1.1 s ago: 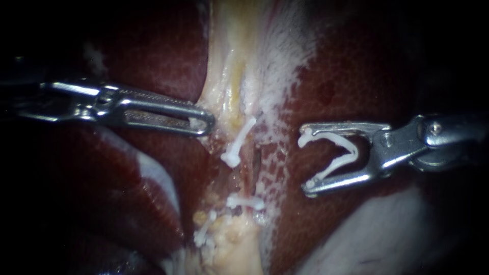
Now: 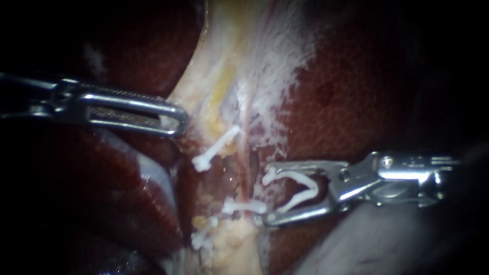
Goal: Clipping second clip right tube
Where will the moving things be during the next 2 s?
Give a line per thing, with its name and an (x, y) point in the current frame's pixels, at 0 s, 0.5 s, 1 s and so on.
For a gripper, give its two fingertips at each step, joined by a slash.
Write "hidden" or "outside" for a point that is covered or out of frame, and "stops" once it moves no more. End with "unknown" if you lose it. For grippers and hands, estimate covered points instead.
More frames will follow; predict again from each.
white open surgical clip: (290, 191) (268, 200) (246, 210) (235, 214) (238, 212)
gallbladder tissue: (219, 78) (213, 80) (208, 81) stops
white closed surgical clip: (215, 150) (208, 152) (200, 155) (196, 157) (196, 157)
left gripper: (186, 125)/(184, 118) (177, 126)/(175, 119) (168, 127)/(166, 120) (162, 128)/(160, 120) (162, 128)/(160, 120)
right gripper: (267, 167)/(259, 221) (248, 178)/(239, 229) (229, 190)/(219, 237) (218, 198)/(208, 236) (217, 202)/(211, 219)

